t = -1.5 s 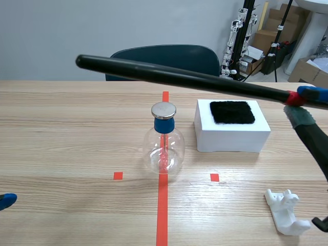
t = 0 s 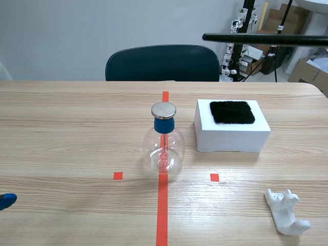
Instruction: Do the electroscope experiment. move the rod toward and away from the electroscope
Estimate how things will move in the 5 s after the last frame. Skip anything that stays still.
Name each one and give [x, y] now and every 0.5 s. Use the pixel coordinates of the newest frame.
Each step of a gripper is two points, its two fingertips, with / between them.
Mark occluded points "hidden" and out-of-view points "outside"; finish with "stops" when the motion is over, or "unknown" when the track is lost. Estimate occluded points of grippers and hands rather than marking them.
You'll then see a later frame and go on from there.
black rod with red band: [272, 39] [272, 41] [267, 48] [244, 71] [236, 75] [251, 51] [265, 27] [262, 47] [247, 95] [232, 143] [227, 163]
robot's right gripper: outside outside outside [282, 58]/[282, 52] [277, 75]/[276, 69] [285, 65]/[286, 59] outside outside [315, 179]/[319, 169] [314, 182]/[318, 172] [314, 182]/[318, 172]

